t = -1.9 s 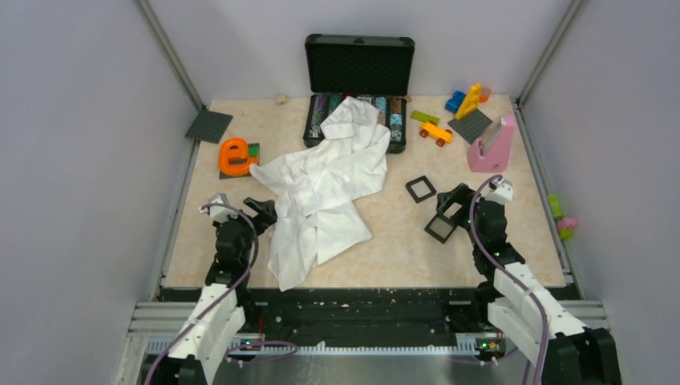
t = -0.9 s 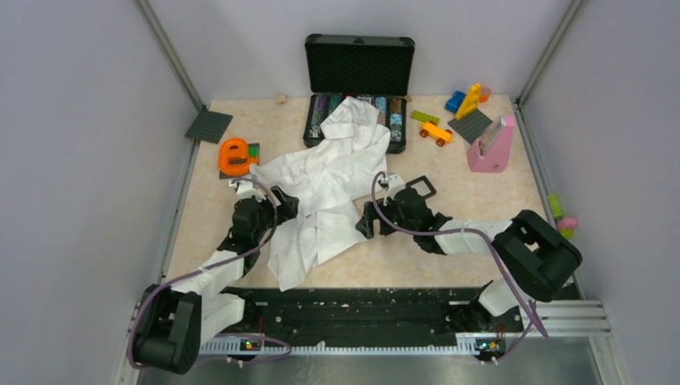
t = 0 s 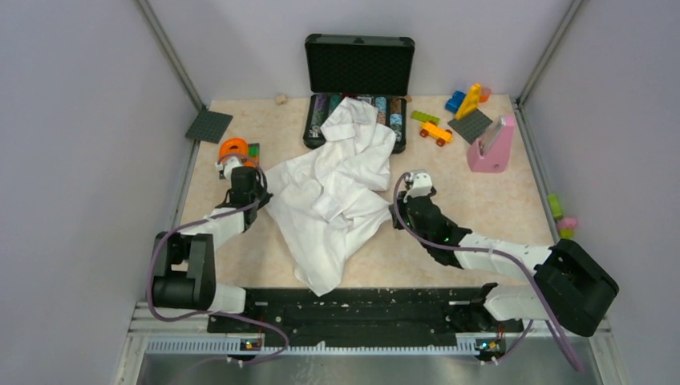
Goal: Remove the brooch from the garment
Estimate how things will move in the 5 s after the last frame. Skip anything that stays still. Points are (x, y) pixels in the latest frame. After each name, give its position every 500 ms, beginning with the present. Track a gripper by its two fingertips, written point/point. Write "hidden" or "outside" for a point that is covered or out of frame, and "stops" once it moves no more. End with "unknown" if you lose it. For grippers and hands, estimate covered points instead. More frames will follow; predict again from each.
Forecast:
white shirt: (333, 192) (327, 200) (322, 204) (322, 204) (321, 204) (328, 210) (322, 214) (322, 213) (325, 213) stops
robot's left gripper: (265, 194)/(265, 194) (237, 204)/(237, 204) (226, 208)/(226, 208) (228, 209)/(228, 209) (224, 212)/(224, 212) (221, 215)/(221, 215) (222, 216)/(222, 216) (224, 215)/(224, 215) (224, 214)/(224, 214) (224, 215)/(224, 215) (221, 219)/(238, 198)
robot's right gripper: (391, 206)/(392, 206) (423, 201)/(424, 201) (373, 182)/(398, 180) (365, 190)/(386, 193) (397, 171)/(398, 171) (453, 139)/(453, 139) (393, 95)/(419, 101) (330, 181)/(346, 174) (342, 191)/(343, 191) (400, 149)/(401, 149) (361, 190)/(361, 190)

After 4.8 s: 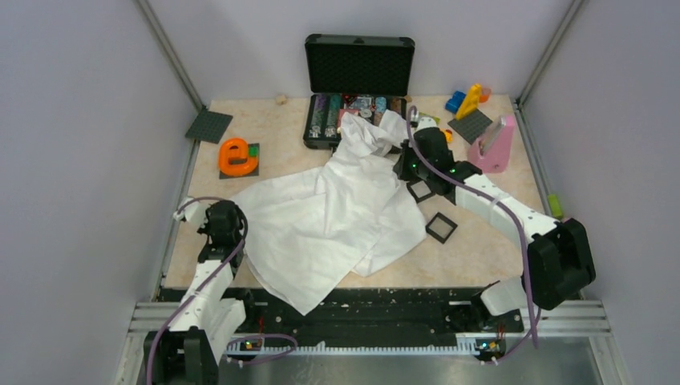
white shirt: (328, 213) (327, 220) (327, 222) (327, 222) (325, 225) (323, 232) (322, 234) (322, 234) (330, 203) (350, 131) (362, 122)
round orange-brown brooch: hidden hidden (353, 207) (355, 205) (353, 205) (348, 217) (347, 218) (347, 218) (347, 217) hidden (304, 124)
round blue and gold brooch: hidden hidden hidden hidden (350, 198) hidden (339, 218) (339, 218) (338, 214) hidden (300, 110)
robot's left gripper: (224, 216)/(225, 214) (250, 183)/(273, 167) (319, 187)/(339, 179) (345, 179)/(350, 176) (342, 168)/(342, 168) (325, 218)/(325, 218) (320, 213)/(320, 213) (318, 211)/(318, 211) (326, 155)/(326, 155) (298, 51)/(298, 51) (276, 73)/(276, 73)
robot's right gripper: (394, 168)/(395, 168) (341, 227)/(349, 222) (385, 193)/(405, 190) (386, 190)/(407, 190) (375, 149)/(393, 145) (360, 150)/(370, 139) (349, 173)/(352, 160) (363, 180)/(364, 174) (365, 134)/(365, 134) (394, 17)/(395, 17) (424, 32)/(425, 31)

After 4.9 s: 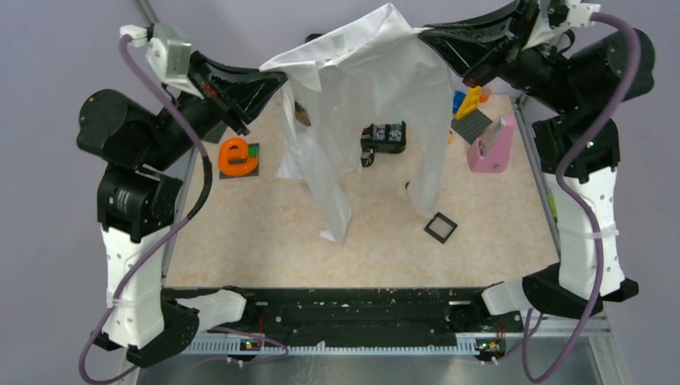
white shirt: (363, 112) (355, 191) (350, 202) (350, 209) (352, 216) (355, 214) (354, 205) stops
round orange-brown brooch: (304, 118) (306, 162) (300, 165) (301, 162) hidden (318, 177) (322, 172) stops
round blue and gold brooch: (300, 110) hidden (297, 156) (300, 157) hidden hidden (321, 162) stops
robot's left gripper: (279, 70)/(279, 70) (293, 99)/(293, 99) (296, 120)/(296, 120) (303, 127)/(303, 127) (317, 154)/(317, 154) (323, 140)/(323, 140) (294, 137)/(317, 132) (298, 156)/(309, 153) (304, 164)/(313, 160) (305, 167)/(312, 163) (308, 170)/(315, 165)
robot's right gripper: (422, 27)/(423, 26) (380, 62)/(381, 62) (353, 92)/(354, 92) (364, 118)/(365, 118) (386, 132)/(387, 132) (381, 114)/(381, 114) (368, 140)/(386, 139) (329, 155)/(338, 155) (323, 158)/(329, 159) (320, 159)/(326, 161) (320, 166)/(330, 168)

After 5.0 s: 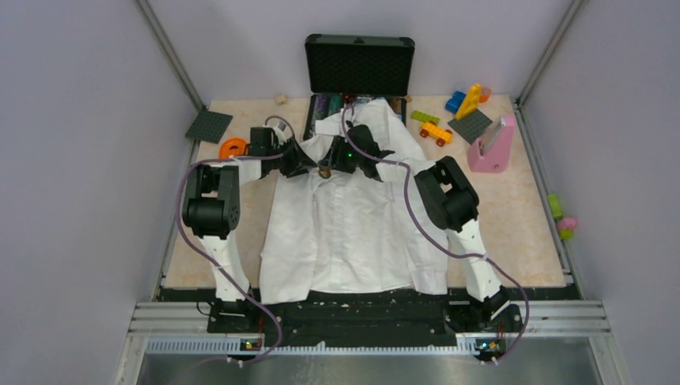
white shirt: (354, 205) (354, 205) (354, 205) (354, 210) (356, 218) (357, 224) (357, 227) stops
round orange-brown brooch: (324, 173) (320, 172) (319, 167) (327, 183) (342, 209) (340, 218) (339, 222) (338, 222) (337, 222) (338, 219) (341, 210)
round blue and gold brooch: (323, 166) (319, 166) (317, 158) (329, 172) (342, 203) (340, 213) (339, 217) (340, 216) (341, 215) (343, 211) (345, 198)
robot's left gripper: (308, 170)/(316, 165) (314, 163)/(317, 160) (314, 154)/(314, 154) (326, 169)/(326, 169) (342, 204)/(342, 204) (339, 215)/(339, 215) (339, 215)/(339, 215) (338, 216)/(338, 216) (337, 216)/(341, 214) (323, 210)/(333, 208) (314, 195)/(330, 201)
robot's right gripper: (320, 166)/(330, 168) (318, 165)/(322, 166) (318, 160)/(324, 162) (339, 175)/(349, 171) (361, 235)/(370, 211) (349, 237)/(351, 219) (342, 234)/(344, 214) (339, 227)/(340, 215) (338, 223)/(339, 219) (343, 212)/(343, 211) (347, 188)/(347, 187)

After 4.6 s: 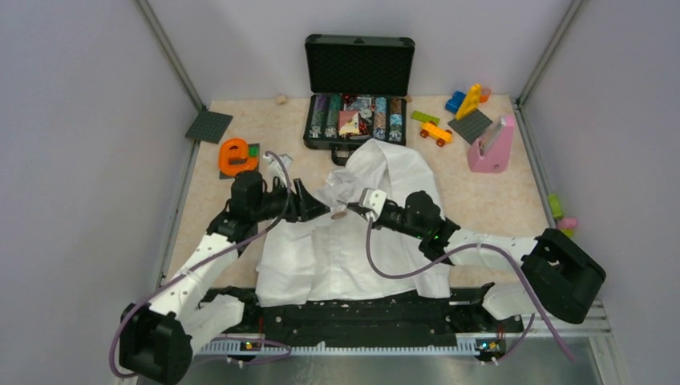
round orange-brown brooch: (339, 215) (342, 209) (344, 206) (345, 207) (347, 205) (353, 203) (352, 207) (350, 211) stops
round blue and gold brooch: (343, 203) (346, 197) (348, 194) (351, 196) (355, 195) (359, 190) (359, 194) (355, 198) stops
robot's left gripper: (319, 208)/(329, 208) (318, 190)/(334, 197) (331, 193)/(348, 208) (330, 197)/(344, 206) (330, 200)/(346, 213) (322, 180)/(340, 198) (335, 166)/(347, 185) (347, 189)/(350, 202) (350, 194)/(352, 208) (352, 196)/(353, 202) (355, 202)/(355, 202)
robot's right gripper: (348, 204)/(348, 203) (350, 187)/(350, 187) (353, 192)/(353, 192) (356, 196)/(356, 195) (362, 193)/(362, 192) (367, 191)/(367, 191) (365, 194)/(365, 193) (361, 197)/(361, 196) (361, 199)/(361, 199) stops

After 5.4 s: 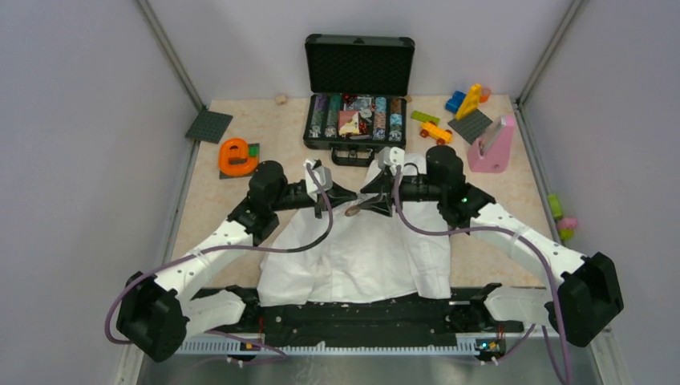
round orange-brown brooch: (352, 211) (355, 202) (357, 194) (360, 186) (359, 183) (357, 181) (356, 181) (355, 182) (352, 182) (352, 186) (352, 192)
round blue and gold brooch: (359, 197) (362, 188) (365, 180) (368, 171) (369, 167) (367, 165) (366, 165) (366, 166) (361, 165) (358, 168) (354, 174)
robot's left gripper: (357, 196)/(357, 196) (358, 185)/(358, 185) (359, 176)/(359, 176) (360, 169)/(360, 169) (362, 165)/(362, 165) (361, 162)/(361, 162) (361, 163)/(361, 163) (360, 165)/(360, 165) (357, 166)/(357, 166) (357, 168)/(358, 174) (353, 181)/(355, 186)
robot's right gripper: (359, 204)/(360, 191) (377, 187)/(383, 171) (378, 180)/(381, 170) (376, 178)/(378, 167) (368, 171)/(368, 164) (366, 169)/(366, 167) (365, 169)/(364, 168) (363, 169)/(363, 168) (360, 169)/(359, 168) (357, 172)/(357, 172) (356, 179)/(356, 178)

